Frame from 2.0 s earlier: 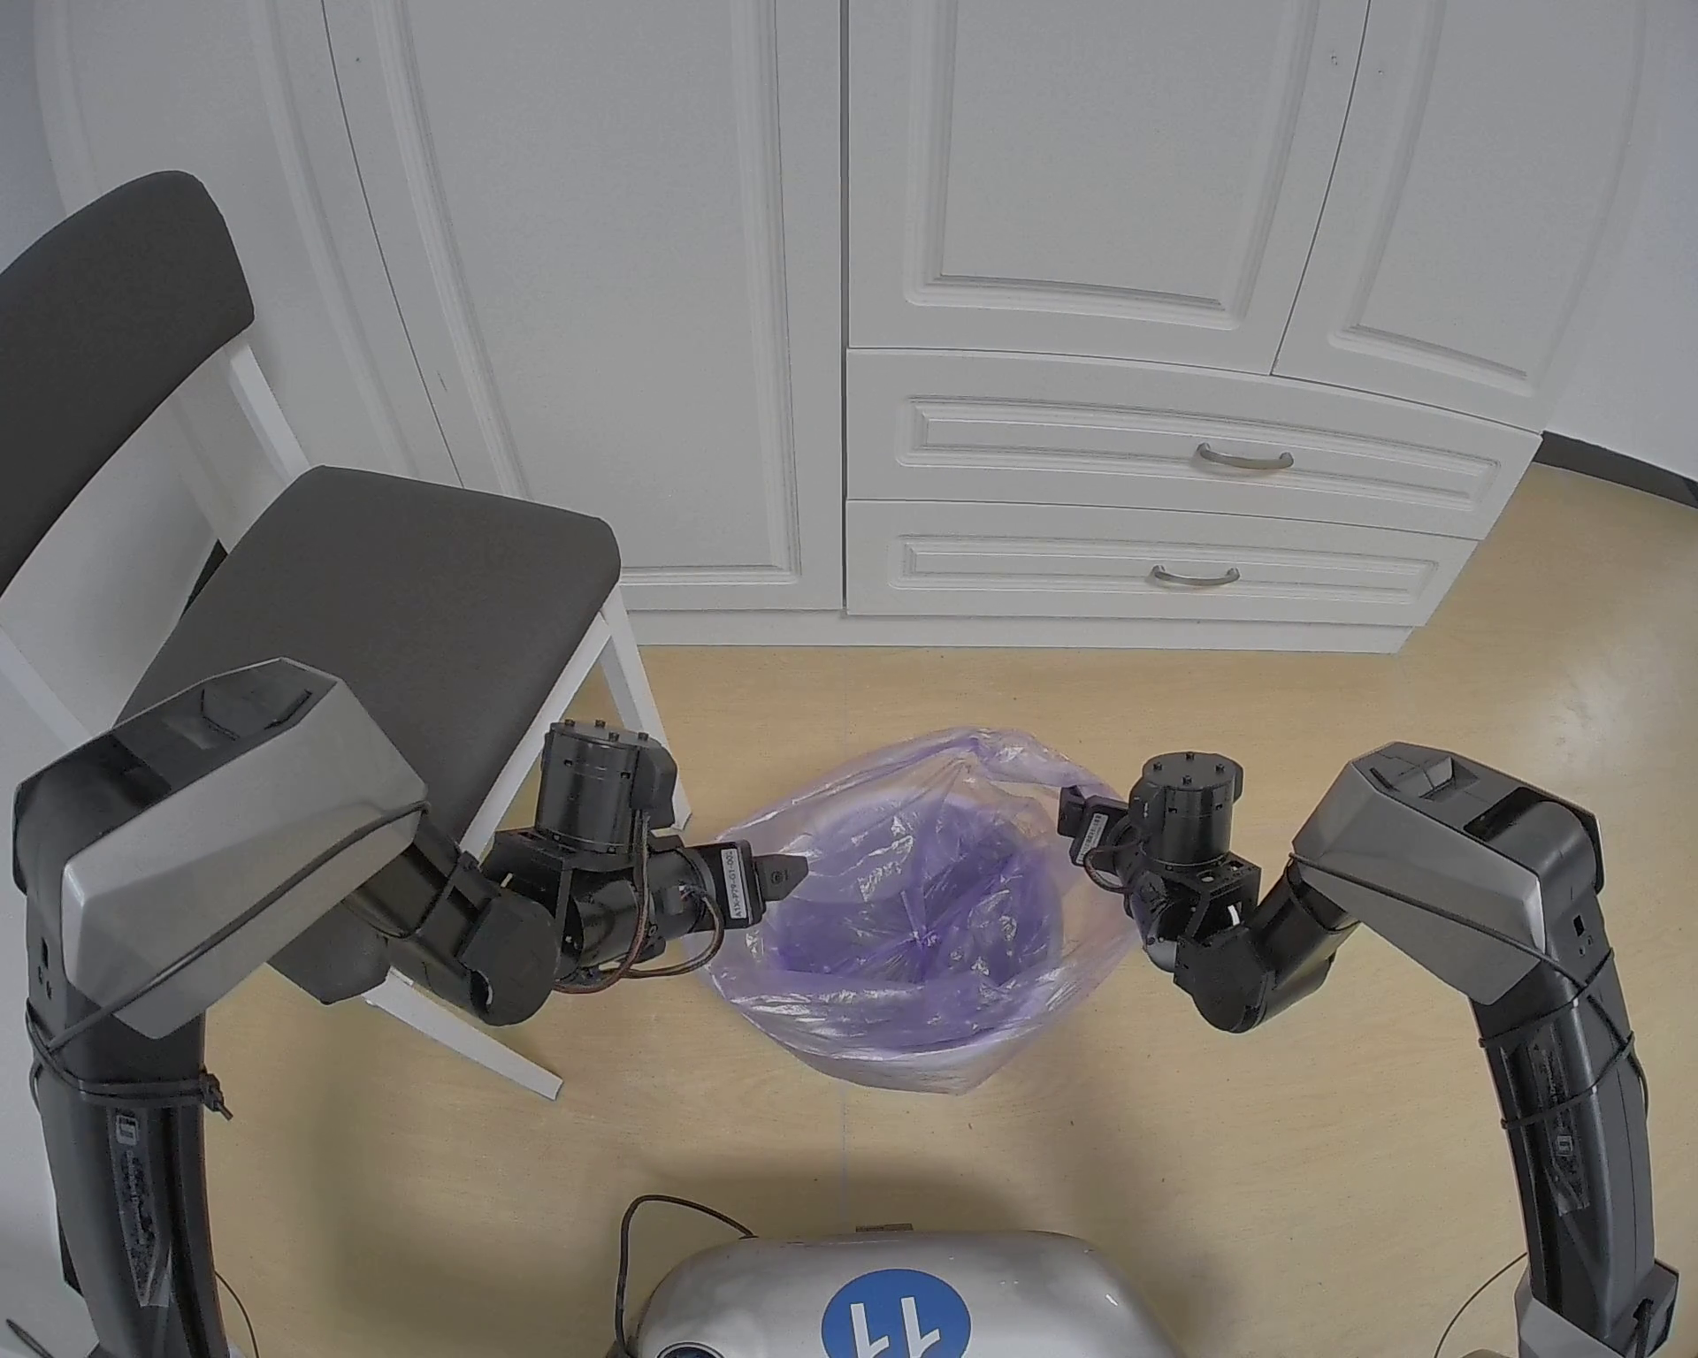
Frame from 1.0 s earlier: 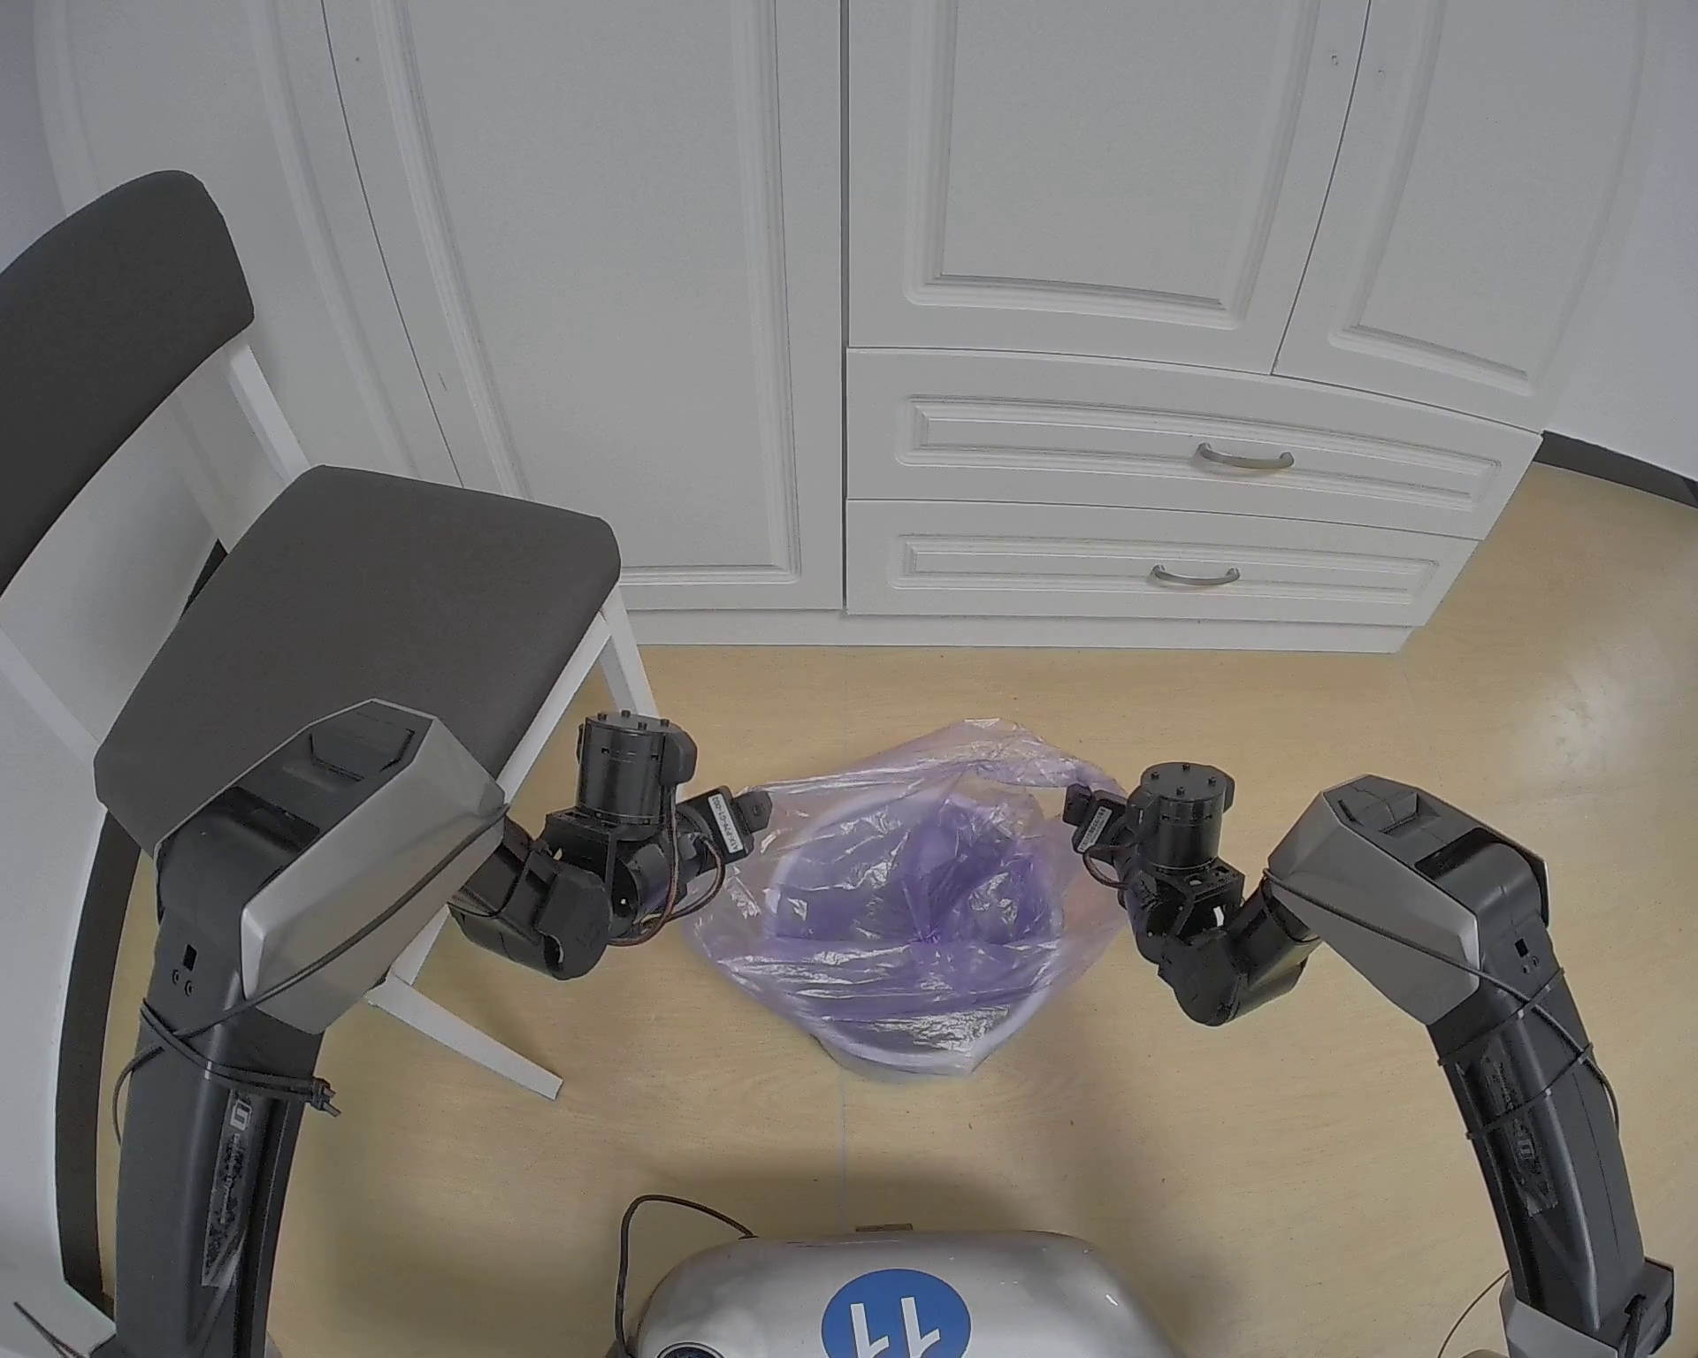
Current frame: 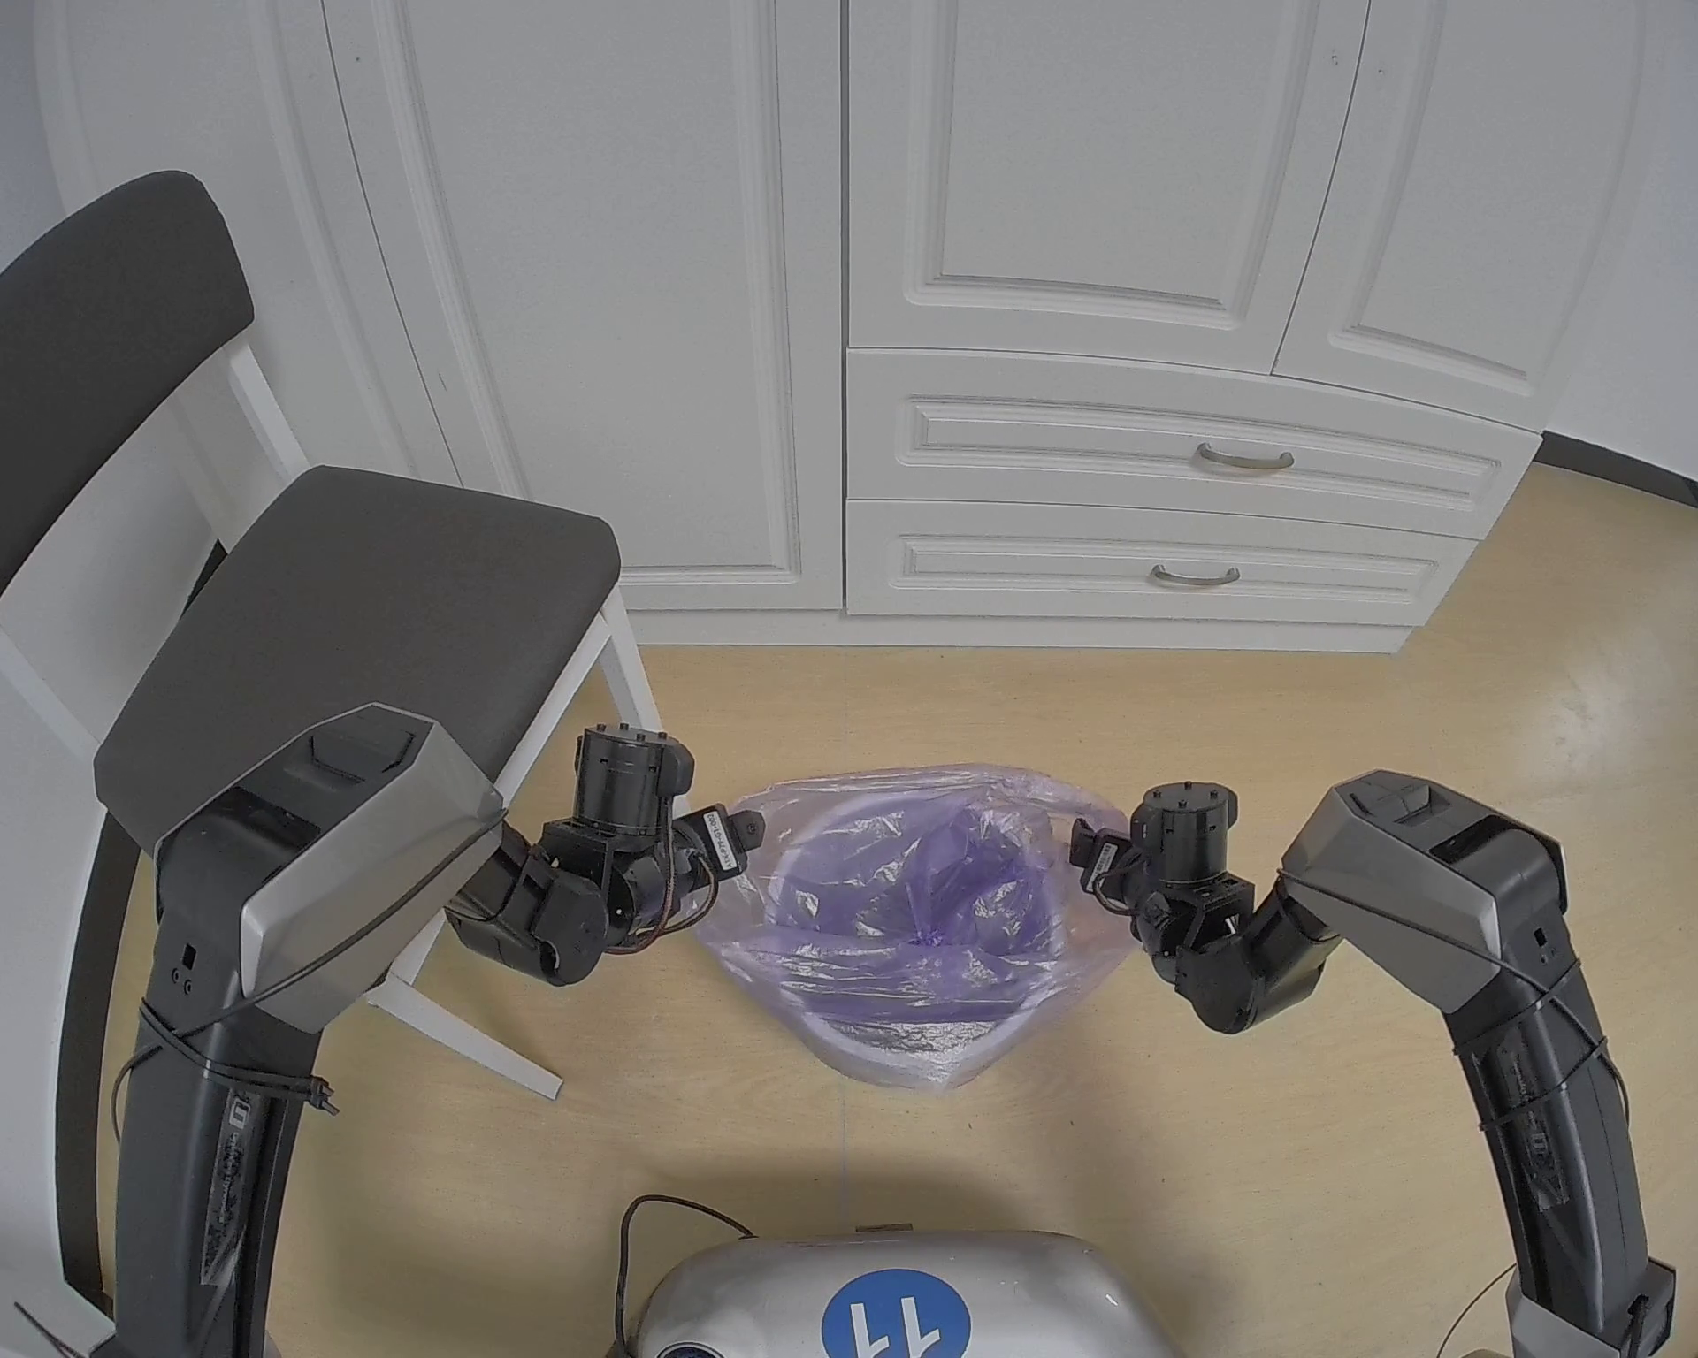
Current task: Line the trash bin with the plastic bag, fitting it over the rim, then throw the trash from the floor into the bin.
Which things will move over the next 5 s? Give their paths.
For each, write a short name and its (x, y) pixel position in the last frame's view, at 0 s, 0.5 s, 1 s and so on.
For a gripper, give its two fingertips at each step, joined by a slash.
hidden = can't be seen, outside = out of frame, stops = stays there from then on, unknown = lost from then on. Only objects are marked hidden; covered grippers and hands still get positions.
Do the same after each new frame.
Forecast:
purple plastic bag: (913, 915) (918, 910) (911, 912) (912, 921) (915, 931) (916, 939) (903, 942) (887, 942) stops
robot's left gripper: (654, 856)/(757, 820) (656, 852)/(761, 818) (654, 853)/(756, 818) (639, 897)/(744, 865) (629, 890)/(742, 868) (612, 936)/(730, 941) (594, 909)/(713, 912) (566, 885)/(682, 897) (572, 863)/(687, 871) (613, 853)/(731, 861) (596, 838)/(716, 843)
robot's right gripper: (1084, 826)/(1179, 852) (1091, 802)/(1184, 831) (1076, 838)/(1167, 865) (1085, 874)/(1178, 897) (1075, 891)/(1181, 895) (1095, 982)/(1202, 945) (1004, 1045)/(1114, 999) (946, 1061)/(1061, 1020) (950, 1056)/(1071, 1007) (950, 903)/(1072, 888) (868, 909)/(977, 859)

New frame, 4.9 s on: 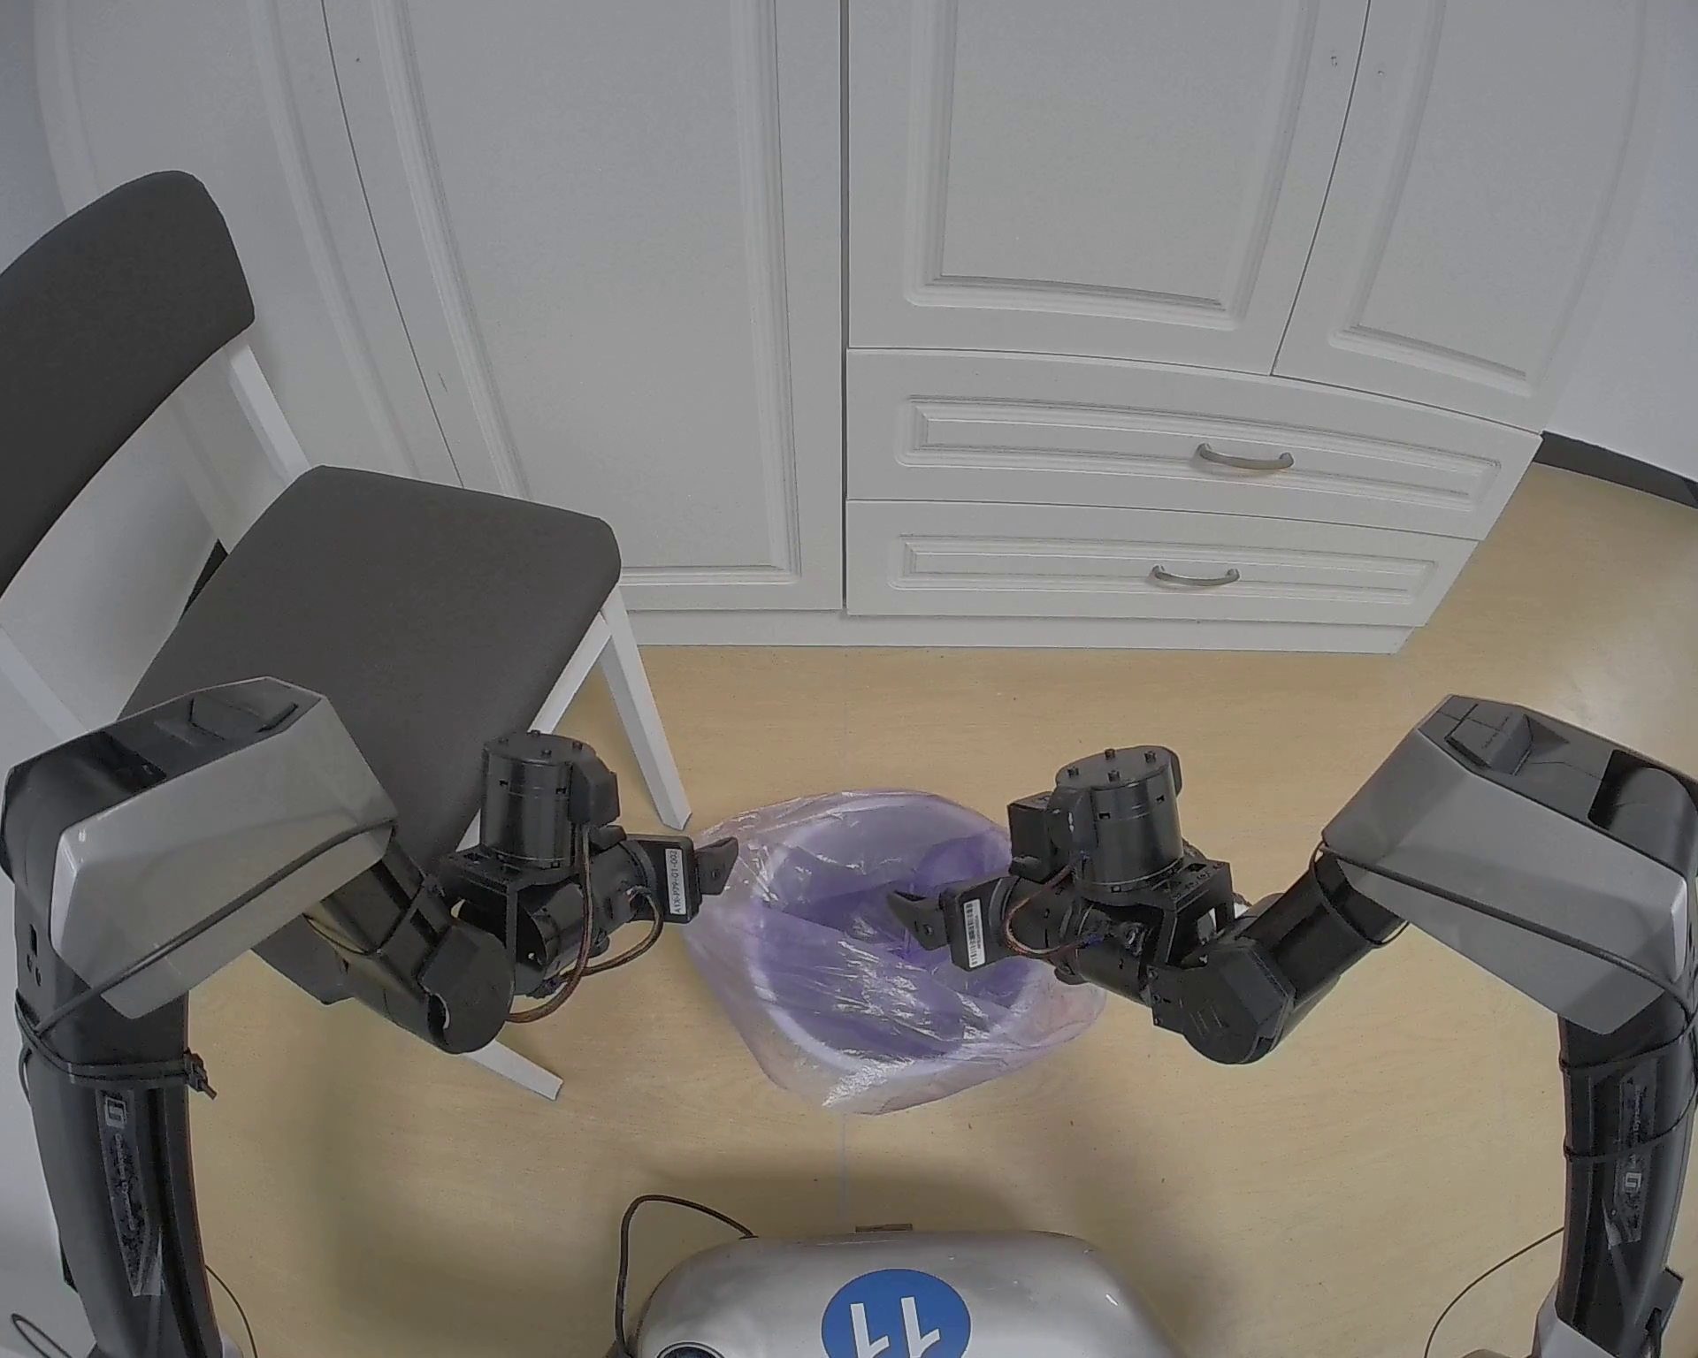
purple plastic bag: (891, 947) (881, 947) (875, 951) (869, 955) (868, 967) stops
robot's left gripper: (609, 837)/(730, 844) (524, 827)/(643, 821) (531, 840)/(651, 837) (509, 836)/(636, 829) (516, 834)/(650, 833) (532, 858)/(664, 861) (553, 879)/(685, 883) (634, 961)/(759, 978) (615, 1048)/(733, 1069) (591, 1029)/(703, 1043) (568, 996)/(676, 1008)
robot's right gripper: (898, 897)/(1014, 857) (846, 930)/(938, 870) (850, 970)/(927, 929) (841, 991)/(845, 988) (815, 1066)/(820, 1062) (785, 1132)/(797, 1120) (771, 1161)/(866, 1050) (999, 1008)/(1097, 926) (1060, 1039)/(1141, 956) (1067, 1030)/(1150, 966) (1045, 979)/(1134, 959)

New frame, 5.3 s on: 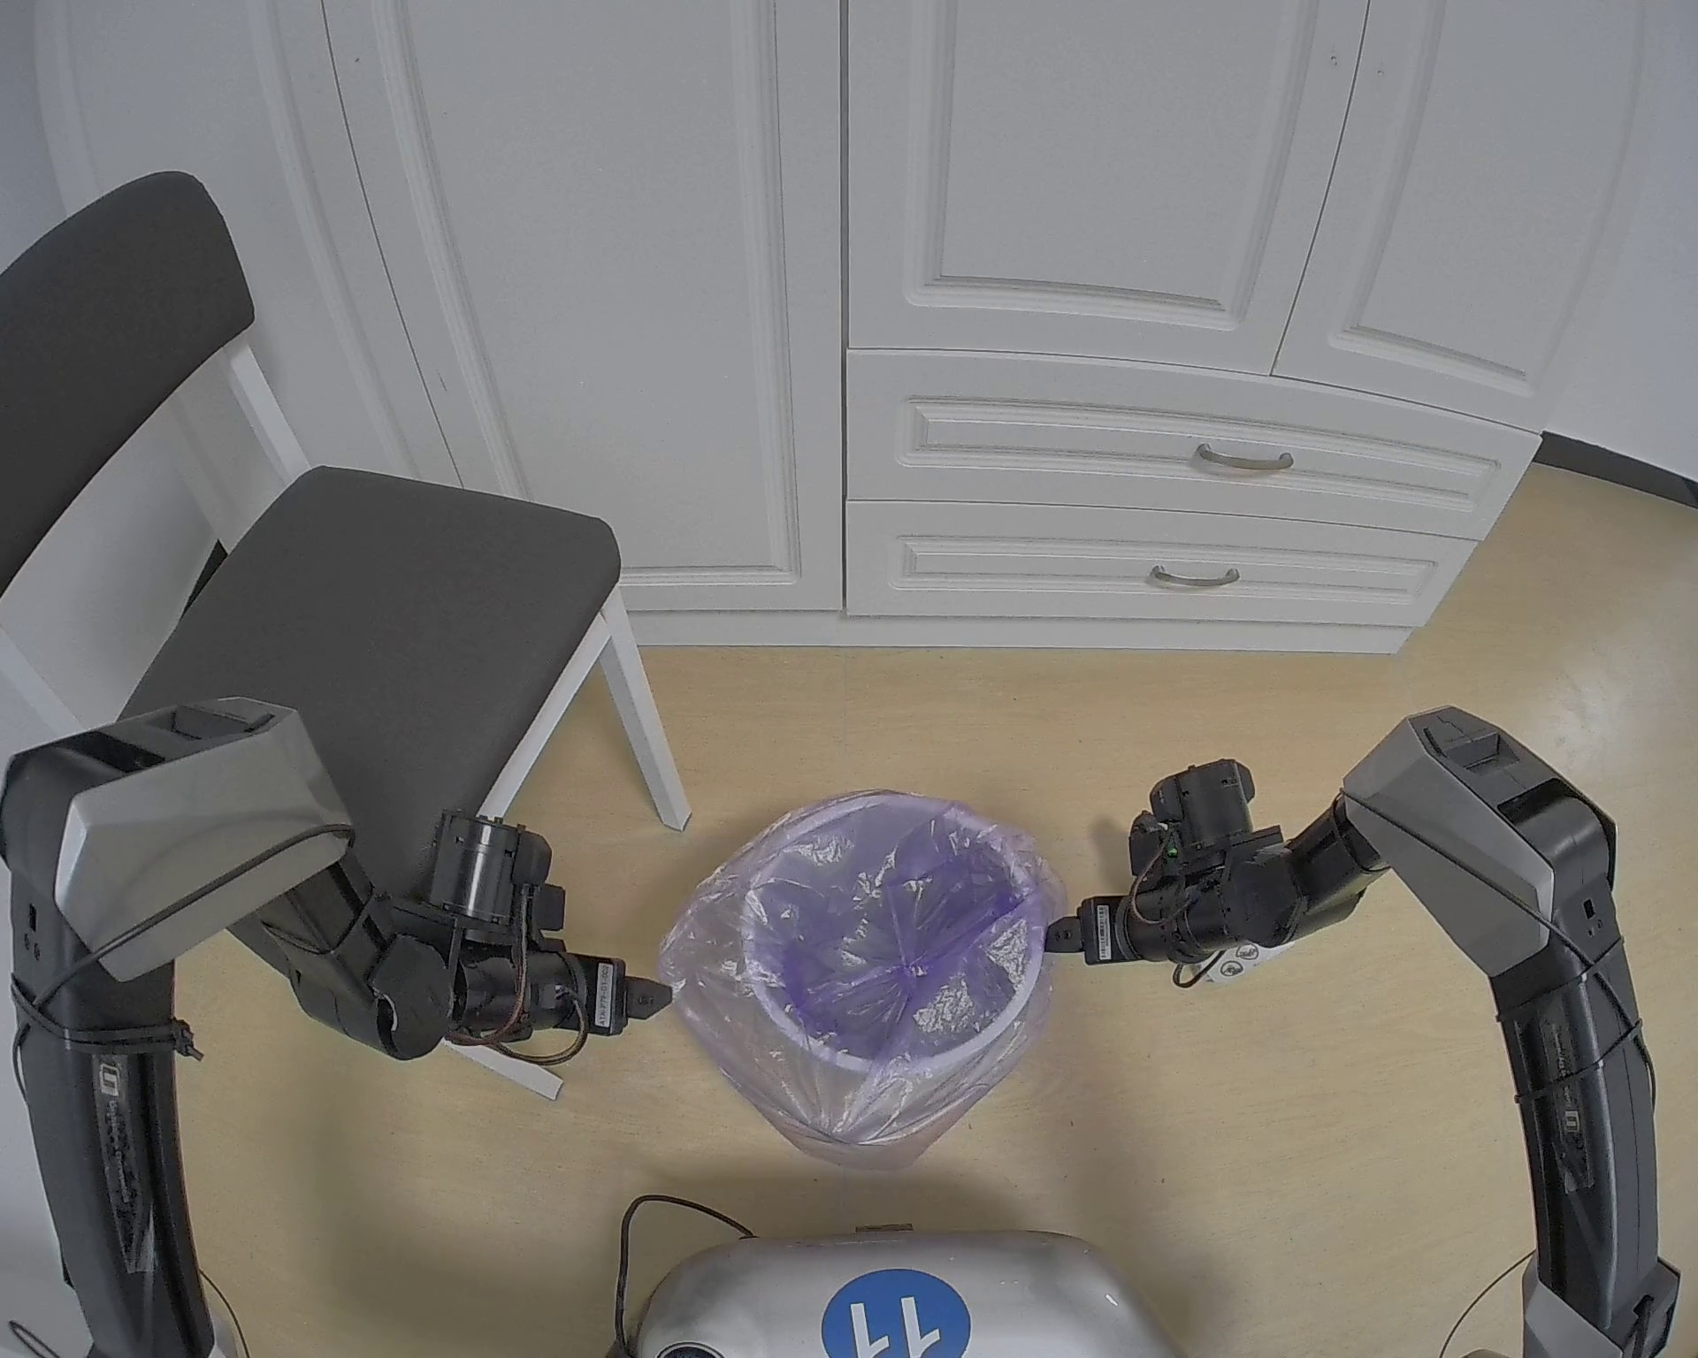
robot's left gripper: (557, 976)/(666, 992) (613, 928)/(720, 944) (624, 887)/(721, 905) (647, 900)/(744, 924) (603, 906)/(707, 935) (585, 897)/(693, 925) (566, 908)/(680, 940) (571, 899)/(689, 933) (574, 909)/(692, 944) (568, 920)/(686, 955) (580, 932)/(701, 965)
robot's right gripper: (1036, 946)/(1125, 941) (1033, 928)/(1121, 925) (1031, 902)/(1116, 899) (1025, 918)/(1109, 917) (1049, 978)/(1136, 973) (1064, 950)/(1144, 946) (1098, 940)/(1169, 925) (1043, 889)/(1127, 892) (1021, 802)/(1099, 838) (1088, 916)/(1173, 895) (1041, 934)/(1126, 911)

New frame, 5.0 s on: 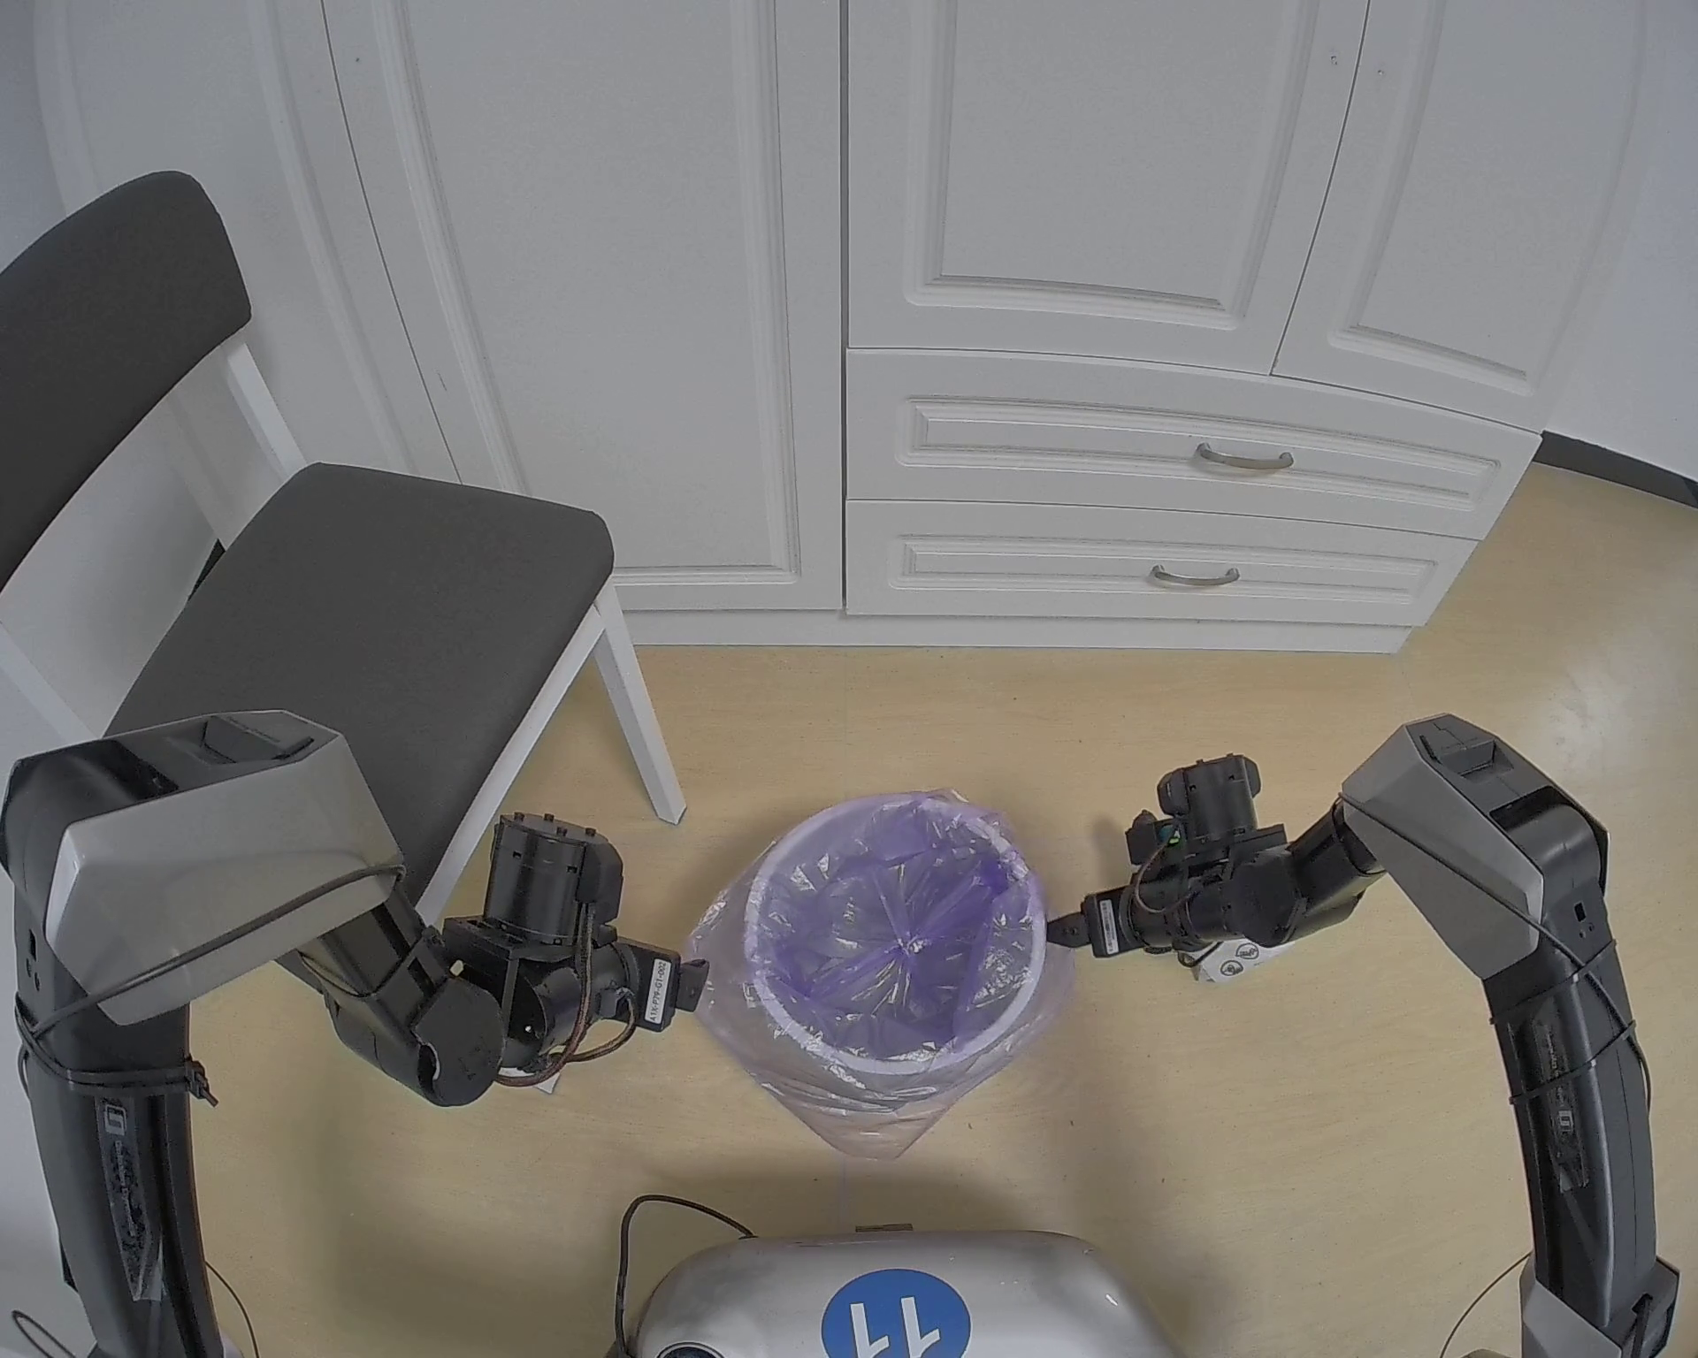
robot's left gripper: (580, 932)/(701, 965) (576, 937)/(697, 969) (576, 933)/(697, 964) (580, 935)/(701, 965) (587, 934)/(707, 964) (564, 921)/(685, 944) (547, 953)/(669, 972) (585, 973)/(699, 986) (628, 933)/(733, 940) (641, 895)/(740, 898) (612, 903)/(710, 904)
robot's right gripper: (1041, 934)/(1126, 911) (1000, 814)/(1087, 832) (1024, 784)/(1109, 801) (1088, 950)/(1161, 906) (1043, 910)/(1104, 857) (1029, 903)/(1102, 881) (1060, 871)/(1138, 867) (1141, 824)/(1227, 827) (1181, 779)/(1267, 790) (1203, 779)/(1287, 791) (1201, 804)/(1285, 814)

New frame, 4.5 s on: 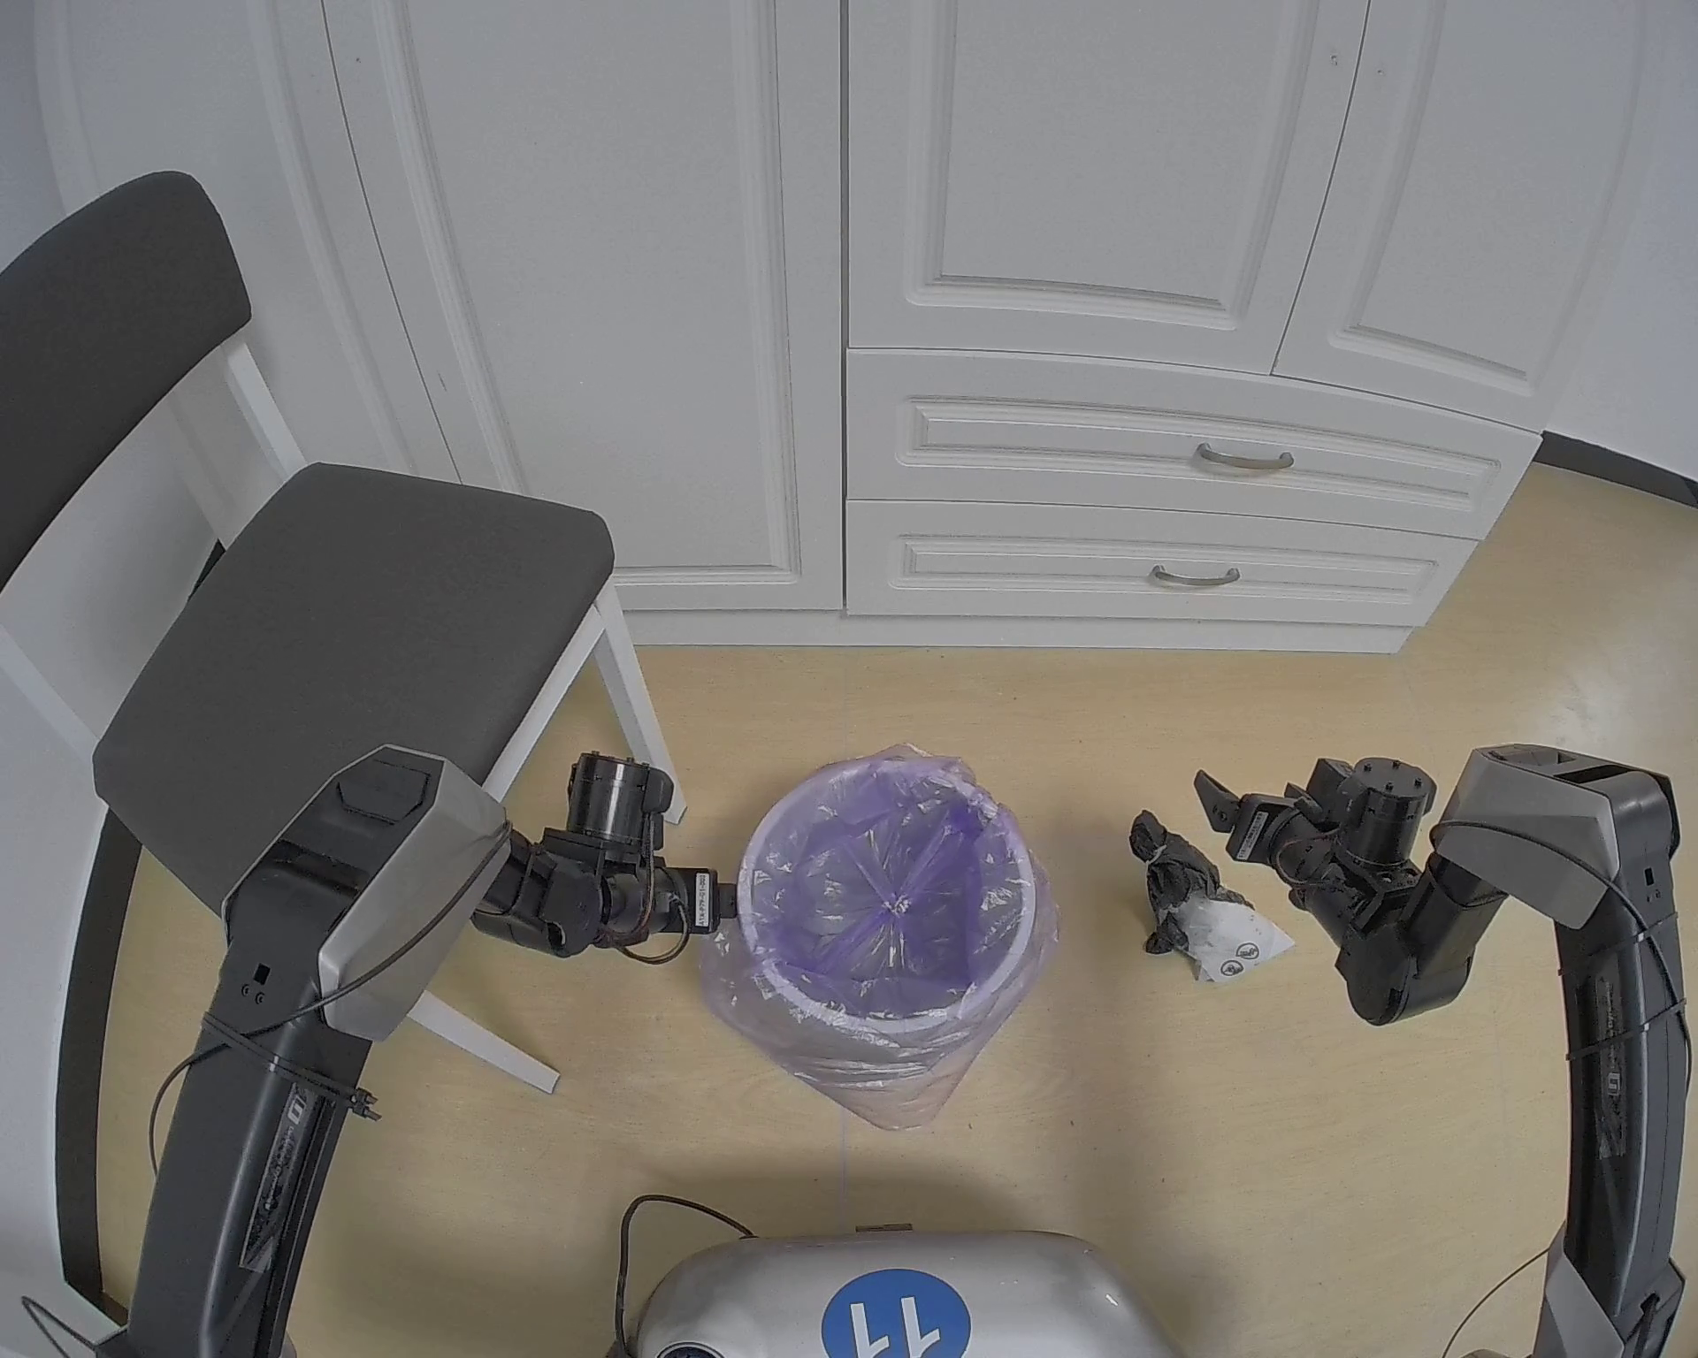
robot's left gripper: (641, 895)/(740, 898) (612, 903)/(710, 904) (600, 899)/(707, 906) (603, 861)/(728, 883) (473, 742)/(607, 761) (241, 704)/(351, 708) (105, 645)/(215, 650) (97, 632)/(209, 644) (105, 635)/(217, 650) (107, 639)/(221, 655) (121, 647)/(236, 667)
robot's right gripper: (1203, 779)/(1287, 791) (1201, 804)/(1285, 814) (1206, 811)/(1295, 813) (1245, 787)/(1339, 778) (1273, 815)/(1371, 804) (1270, 716)/(1367, 727) (1203, 784)/(1286, 797) (1183, 865)/(1259, 874) (1175, 917)/(1251, 921) (1191, 947)/(1239, 949) (1232, 897)/(1237, 897)

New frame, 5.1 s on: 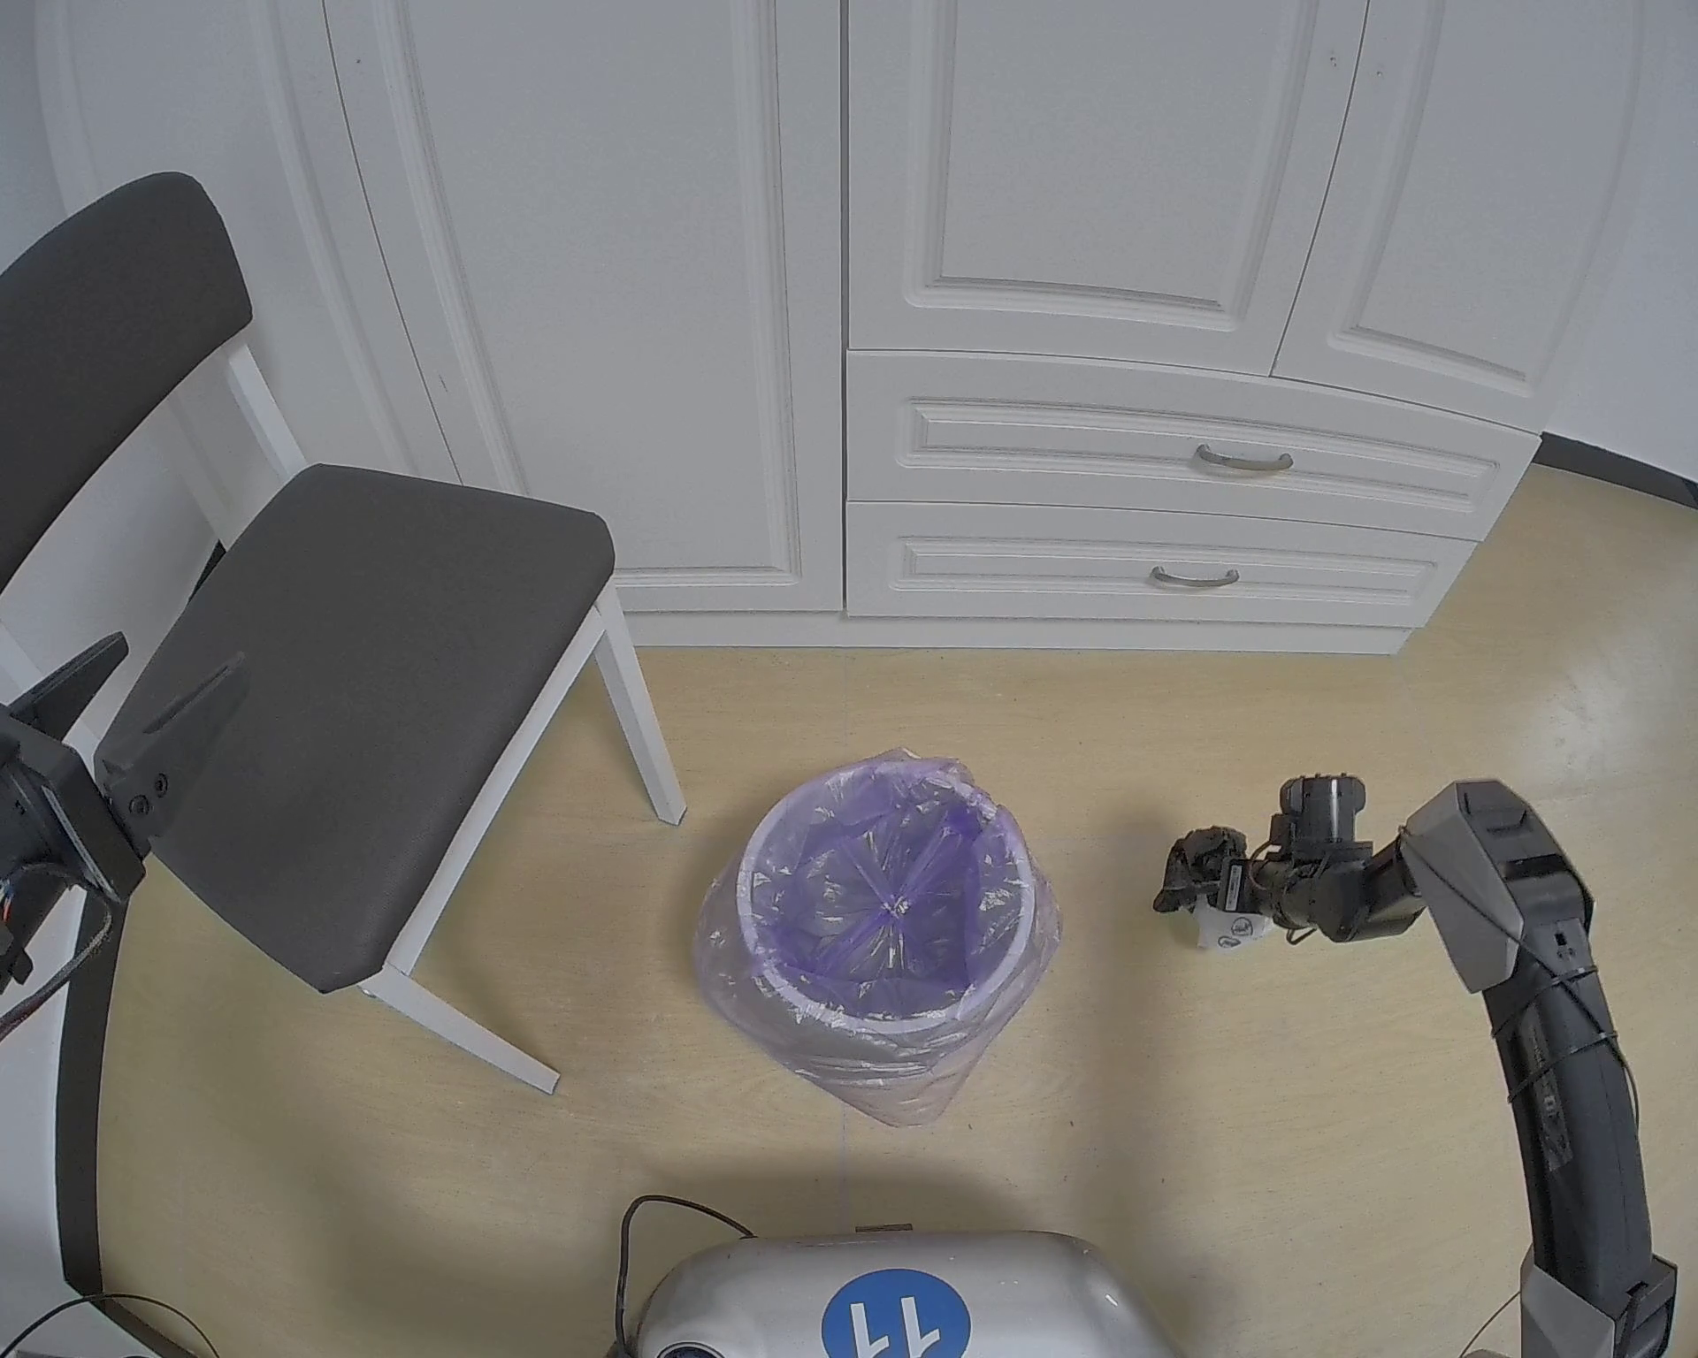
crumpled black and white trash: (1218, 889) (1199, 724) (1003, 767) (848, 815) (871, 867) (896, 898) stops
robot's left gripper: (121, 647)/(236, 667) (118, 640)/(231, 660) (89, 618)/(198, 637) (67, 601)/(171, 616) (74, 610)/(179, 626) (84, 617)/(191, 634) (88, 621)/(196, 640) (100, 630)/(210, 651) (96, 626)/(205, 646) (104, 639)/(216, 665) (244, 755)/(378, 851)
robot's right gripper: (1237, 882)/(1242, 882) (1227, 722)/(1233, 723) (987, 698)/(995, 698) (885, 835)/(891, 835) (922, 868)/(927, 868) (937, 923)/(942, 923) (926, 897)/(931, 898) (933, 894)/(938, 895) (893, 865)/(968, 878) (906, 839)/(986, 849) (1021, 810)/(1120, 793)

